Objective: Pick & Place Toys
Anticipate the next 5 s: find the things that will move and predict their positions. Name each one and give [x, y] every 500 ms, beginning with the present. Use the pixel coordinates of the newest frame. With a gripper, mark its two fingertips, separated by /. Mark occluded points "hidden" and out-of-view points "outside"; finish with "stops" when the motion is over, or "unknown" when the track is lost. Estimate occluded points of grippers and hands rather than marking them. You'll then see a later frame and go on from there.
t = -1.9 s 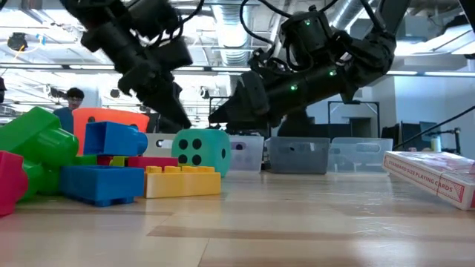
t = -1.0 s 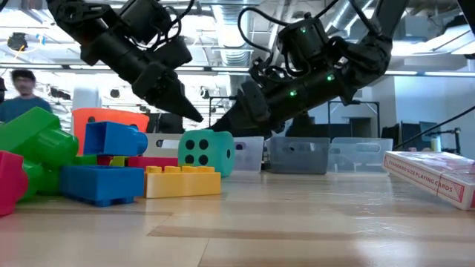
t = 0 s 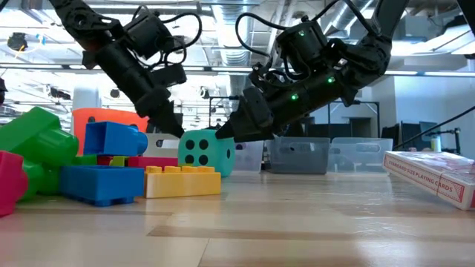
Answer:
teal foam die: [206, 154] [209, 154] [209, 154] [210, 154] [211, 154] [212, 154] [214, 153] [214, 151] [231, 119] [243, 97] [241, 100]
robot's left gripper: [186, 138]/[186, 139] [193, 132]/[193, 132] [200, 124]/[200, 124] [180, 142]/[180, 142] [185, 136]/[185, 136] [185, 137]/[185, 137] [185, 137]/[185, 137] [185, 137]/[185, 137] [183, 63]/[183, 63] [172, 46]/[172, 46] [173, 52]/[173, 51]
robot's right gripper: [217, 136]/[233, 142] [216, 136]/[232, 143] [216, 136]/[231, 143] [216, 136]/[231, 143] [212, 134]/[228, 142] [214, 137]/[231, 144] [217, 144]/[234, 147] [219, 145]/[234, 149] [222, 87]/[237, 95] [246, 99]/[259, 103] [241, 95]/[256, 99]

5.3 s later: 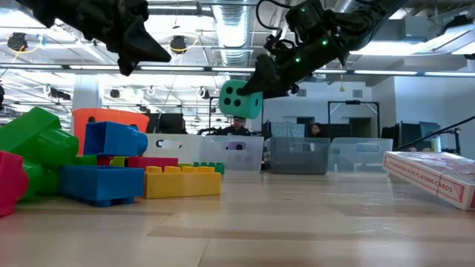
teal foam die: [240, 99] [241, 100] [243, 127] [243, 127] [243, 127] [235, 131] [225, 135] [220, 138] [220, 138] [222, 143] [224, 147]
robot's left gripper: [170, 60]/[170, 60] [170, 60]/[170, 60] [170, 60]/[170, 60] [169, 58]/[169, 57] [169, 58]/[169, 57] [169, 58]/[169, 57] [168, 58]/[168, 58] [178, 74]/[178, 74] [206, 113]/[206, 113] [224, 113]/[224, 113] [204, 48]/[204, 48]
robot's right gripper: [241, 93]/[255, 99] [241, 94]/[255, 97] [241, 97]/[254, 98] [245, 104]/[259, 108] [241, 97]/[256, 101] [234, 104]/[246, 112] [212, 105]/[223, 115] [219, 46]/[228, 67] [223, 39]/[236, 63] [223, 27]/[236, 58] [230, 27]/[241, 64]

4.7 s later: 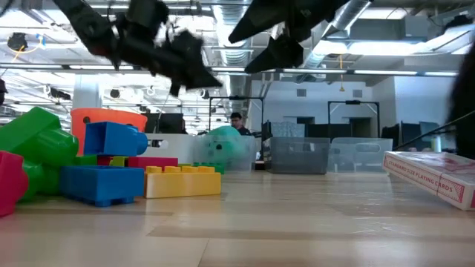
blue single-stud block: [115, 139] [115, 139] [115, 139] [115, 139] [115, 139] [115, 139] [115, 139] [115, 139] [115, 139] [115, 139] [128, 139]
red brick: [152, 170] [152, 170] [152, 170] [152, 170] [152, 170] [152, 170] [152, 170] [152, 170] [152, 170] [152, 170] [169, 170]
robot's left gripper: [223, 83]/[223, 83] [195, 32]/[195, 32] [198, 53]/[197, 51] [217, 90]/[214, 77] [145, 115]/[138, 104] [10, 110]/outside outside [11, 139]/outside [9, 151]/outside outside [6, 181]/outside
robot's right gripper: [231, 41]/[246, 71] [226, 56]/[238, 88] [225, 111]/[245, 117] [268, 118]/[288, 108] [267, 118]/[288, 109] [266, 117]/[286, 108] [263, 115]/[284, 107] stops

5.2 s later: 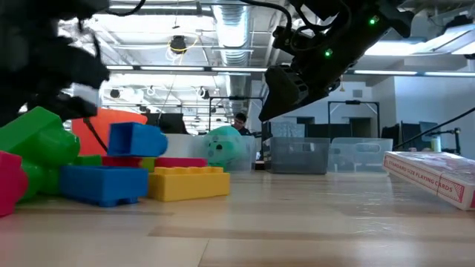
blue single-stud block: [137, 139] [146, 140] [155, 140] [160, 140] stops
long blue brick: [105, 185] [113, 187] [121, 188] [126, 189] stops
long yellow brick: [189, 184] [194, 184] [199, 185] stops
red brick: [180, 171] [193, 171] [205, 171] [212, 171] stops
large green block: [33, 147] [30, 154] [27, 161] [25, 165] stops
robot's left gripper: [32, 166]/[8, 165] [175, 101]/[168, 97] [225, 67]/[230, 70] [185, 107]/[192, 108] [185, 113]/[197, 115] [209, 112]/[214, 102] [135, 130]/[141, 123] [104, 134]/[122, 129] [108, 140]/[137, 134] [106, 158]/[132, 155] [108, 154]/[134, 152]
robot's right gripper: [262, 119]/[285, 111] [273, 121]/[297, 110] [297, 84]/[320, 76] [296, 89]/[318, 78] [294, 93]/[315, 81] stops

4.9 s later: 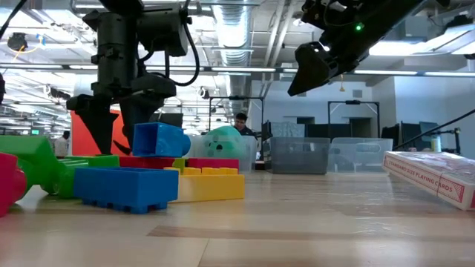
robot's left gripper: [108, 154]/[135, 152] [107, 154]/[134, 151] [102, 154]/[128, 151] [100, 154]/[130, 150] [102, 154]/[136, 150] [104, 154]/[134, 149] [99, 153]/[130, 147] [91, 152]/[122, 153] [99, 164]/[130, 165] [106, 166]/[126, 166] [127, 164]/[139, 163]
robot's right gripper: [290, 93]/[312, 82] [288, 92]/[311, 82] [284, 89]/[307, 81] [272, 81]/[294, 75] [268, 79]/[290, 74] [268, 80]/[290, 75] [255, 72]/[276, 67] [247, 69]/[268, 65] [243, 70]/[263, 68] stops

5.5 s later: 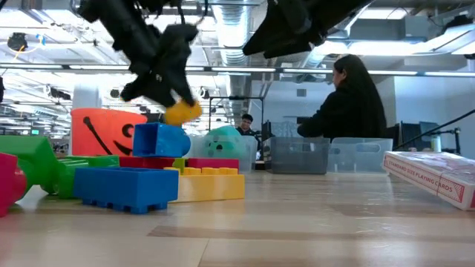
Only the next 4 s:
small yellow block: [183, 112] [190, 71] [185, 71] hidden hidden hidden hidden hidden hidden
robot's left gripper: [183, 113]/[191, 106] [189, 64]/[196, 57] [183, 70]/[191, 66] [177, 100]/[186, 98] [185, 105]/[197, 101] [211, 74]/[209, 58] [191, 43]/[186, 14] [198, 37]/[201, 6] [147, 100]/[165, 92]
robot's right gripper: [245, 53]/[264, 57] [245, 44]/[264, 53] [243, 49]/[263, 56] [245, 56]/[265, 61] [246, 58]/[266, 62] [249, 63]/[268, 65] [248, 65]/[267, 68] [256, 77]/[272, 74] [269, 90]/[280, 83]

